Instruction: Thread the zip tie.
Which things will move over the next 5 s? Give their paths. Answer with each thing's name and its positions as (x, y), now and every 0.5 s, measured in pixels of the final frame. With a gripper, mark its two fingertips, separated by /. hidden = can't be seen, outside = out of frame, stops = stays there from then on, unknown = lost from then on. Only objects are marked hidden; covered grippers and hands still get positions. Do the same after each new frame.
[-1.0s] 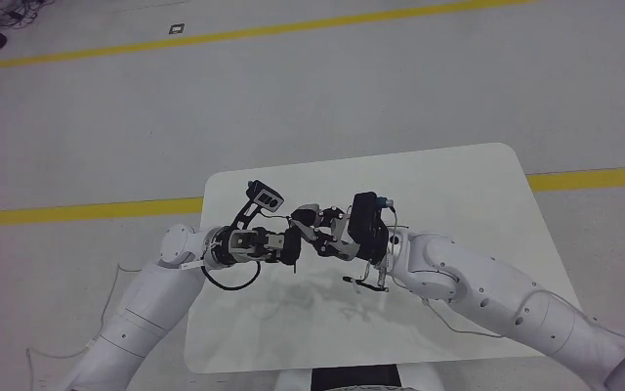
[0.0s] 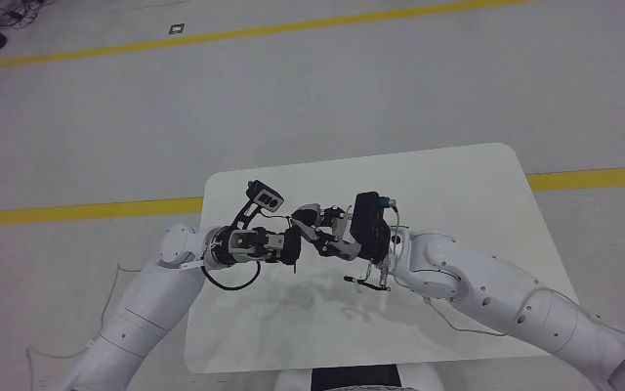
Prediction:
left gripper: (298, 244)/(296, 248) (298, 244)/(296, 248) (298, 244)/(296, 248) (298, 244)/(296, 248) (298, 244)/(296, 248) (298, 244)/(296, 248) (298, 244)/(296, 248) (301, 243)/(299, 247) (309, 237)/(307, 241) (309, 236)/(307, 240) (301, 236)/(299, 240)
right gripper: (292, 215)/(291, 220) (295, 215)/(294, 220) (299, 216)/(297, 220) (303, 217)/(301, 221) (308, 218)/(307, 222) (312, 219)/(310, 223) (312, 219)/(310, 223) (319, 213)/(311, 224) (350, 190)/(315, 231) stops

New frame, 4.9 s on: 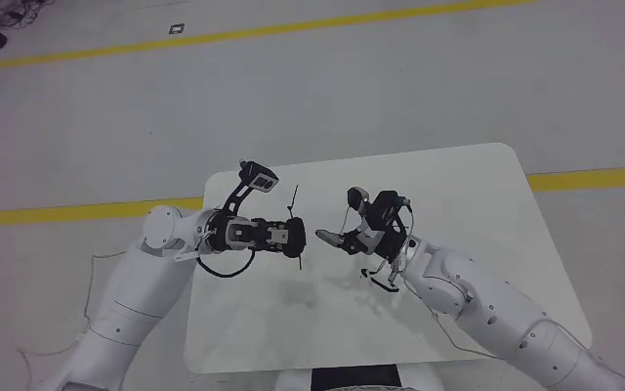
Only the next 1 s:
black zip tie: (295, 227) (282, 222) (277, 220)
left gripper: (303, 237)/(301, 240) (292, 234)/(290, 238) (288, 233)/(286, 237)

